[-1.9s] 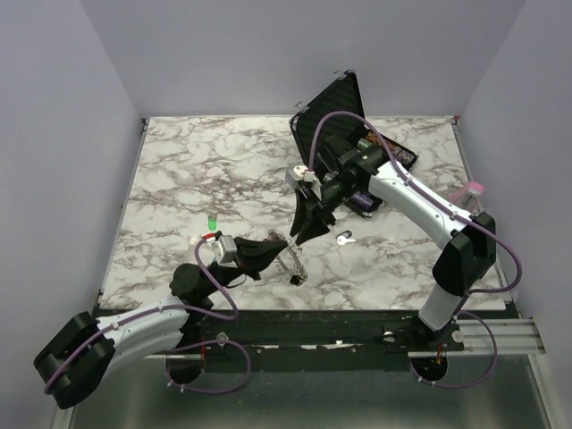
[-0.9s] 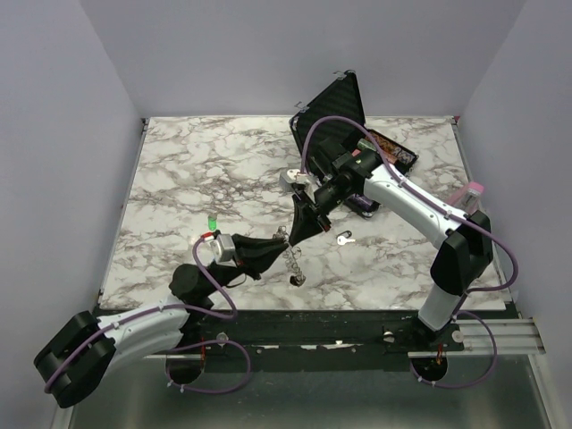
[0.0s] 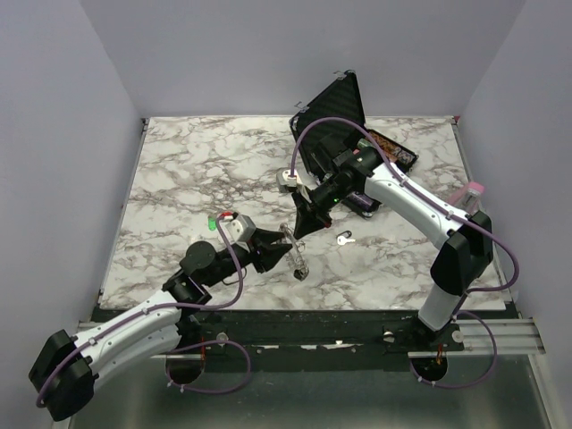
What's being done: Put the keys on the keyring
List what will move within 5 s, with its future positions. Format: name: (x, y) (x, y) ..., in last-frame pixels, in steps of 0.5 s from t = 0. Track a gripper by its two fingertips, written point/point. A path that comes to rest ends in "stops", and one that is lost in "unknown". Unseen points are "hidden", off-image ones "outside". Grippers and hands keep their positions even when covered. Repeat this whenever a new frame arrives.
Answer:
large metal keyring with small rings: (295, 251) (292, 251) (297, 250) (295, 252) (288, 255) (285, 259) (283, 260) (292, 260) (291, 256) (293, 256) (297, 256)
robot's left gripper: (285, 235)/(292, 244) (290, 236)/(293, 240) (292, 234)/(293, 237) (294, 236)/(294, 236) (285, 243)/(285, 243) (281, 248)/(281, 248) (280, 244)/(280, 244) (292, 241)/(292, 241) stops
robot's right gripper: (295, 237)/(295, 237) (295, 237)/(295, 237) (295, 237)/(295, 237) (295, 239)/(295, 239) (298, 242)/(294, 230) (308, 243)/(302, 230) (329, 238)/(325, 222) (306, 241)/(299, 231) (301, 246)/(297, 239) (297, 246)/(297, 245) (296, 243)/(296, 243)

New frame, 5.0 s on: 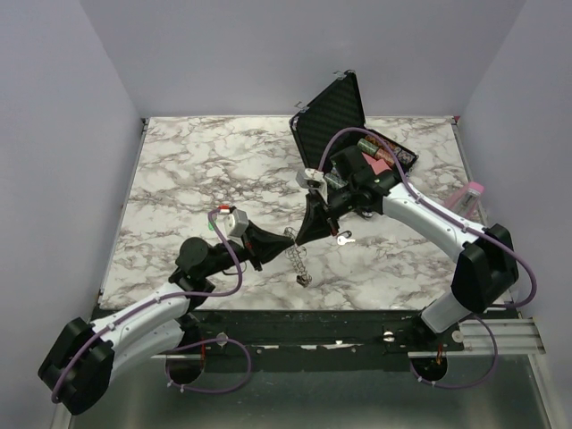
large metal keyring with small rings: (297, 256) (294, 256) (289, 260) (285, 261) (282, 261) (279, 262) (276, 264) stops
robot's left gripper: (294, 240)/(294, 240) (292, 243)/(292, 243) (289, 244)/(289, 244) (284, 247)/(284, 247) (282, 244)/(282, 244) (276, 252)/(276, 252) (272, 257)/(272, 257) stops
robot's right gripper: (296, 242)/(296, 242) (296, 244)/(296, 244) (299, 248)/(295, 240) (322, 240)/(318, 226) (339, 246)/(336, 224) (343, 242)/(342, 224) (340, 237)/(343, 224) (340, 241)/(342, 228) (340, 243)/(342, 230) (337, 242)/(337, 234) (336, 240)/(337, 234)

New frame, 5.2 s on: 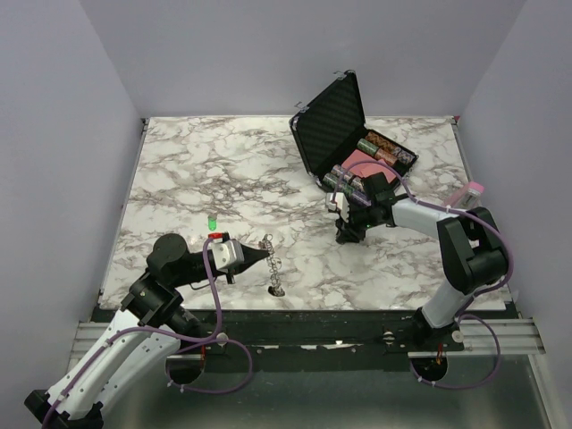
large metal keyring with small rings: (272, 265) (271, 264) (271, 264) (270, 264) (270, 263) (270, 262) (270, 262) (276, 266) (287, 270) (299, 262) (309, 256)
small key with black head: (341, 239) (341, 238) (339, 237) (333, 234) (330, 236) (338, 232) (341, 235) (334, 240) (330, 232) (334, 244) (334, 248)
robot's left gripper: (270, 253)/(270, 253) (270, 253)/(270, 253) (270, 253)/(270, 253) (270, 252)/(270, 252) (269, 251)/(269, 251) (269, 251)/(269, 251) (269, 251)/(269, 251) (273, 255)/(273, 255) (288, 255)/(288, 255) (301, 248)/(301, 248) (309, 242)/(309, 242)
robot's right gripper: (337, 240)/(337, 235) (336, 238)/(337, 236) (336, 234)/(336, 234) (331, 229)/(331, 229) (331, 231)/(331, 231) (342, 228)/(342, 228) (343, 228)/(343, 228) (335, 246)/(335, 246) (333, 228)/(333, 228) (336, 238)/(336, 238) (336, 242)/(336, 242)

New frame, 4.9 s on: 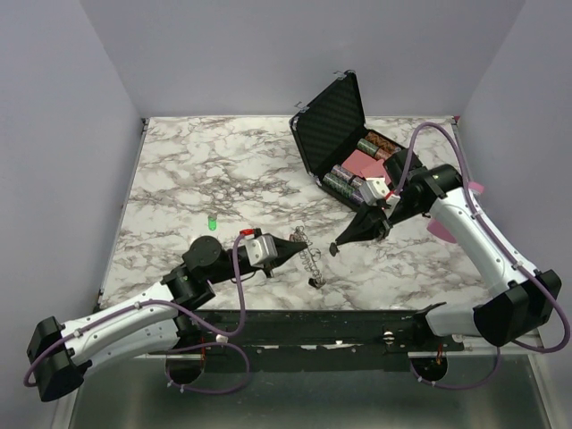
large metal keyring with small rings: (308, 256) (314, 259) (310, 265) (308, 270) (309, 270) (307, 273) (294, 278) (294, 275) (301, 271) (304, 270) (310, 267)
small key with black head: (334, 248) (332, 248) (329, 250) (325, 254) (321, 259) (321, 260) (324, 261) (323, 260) stops
robot's left gripper: (308, 244)/(308, 244) (314, 248)/(314, 248) (313, 255)/(313, 255) (309, 257)/(309, 257) (310, 256)/(310, 256) (311, 258)/(311, 258) (294, 267)/(294, 267) (301, 265)/(301, 265) (306, 261)/(306, 261) (309, 259)/(309, 259) (310, 255)/(310, 255)
robot's right gripper: (336, 242)/(336, 242) (334, 242)/(334, 242) (331, 243)/(331, 243) (325, 252)/(325, 252) (322, 252)/(322, 252) (321, 252)/(321, 252) (326, 253)/(326, 253) (326, 256)/(326, 256) (324, 252)/(324, 252) stops

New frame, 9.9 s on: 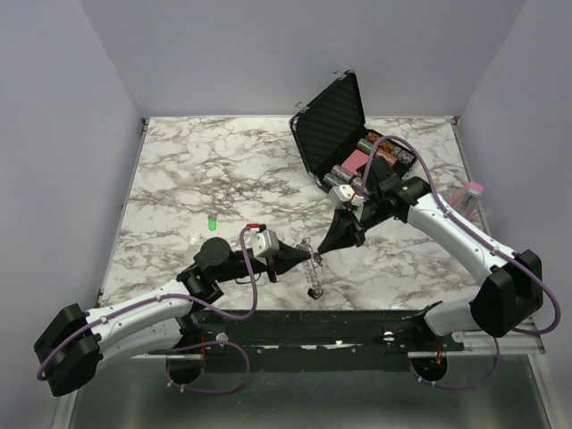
robot's left gripper: (312, 255)/(312, 255) (312, 255)/(312, 255) (312, 256)/(312, 256) (308, 252)/(308, 252) (308, 252)/(308, 252) (308, 251)/(308, 251) (305, 248)/(305, 248) (305, 248)/(305, 248) (301, 248)/(301, 248) (304, 254)/(304, 254) (309, 258)/(309, 258)
robot's right gripper: (318, 251)/(318, 251) (318, 252)/(318, 252) (316, 253)/(316, 253) (316, 253)/(316, 253) (315, 253)/(315, 253) (315, 253)/(315, 253) (314, 254)/(314, 254) (313, 256)/(313, 255) (318, 263)/(314, 257) (317, 256)/(313, 250) (314, 253)/(312, 250)

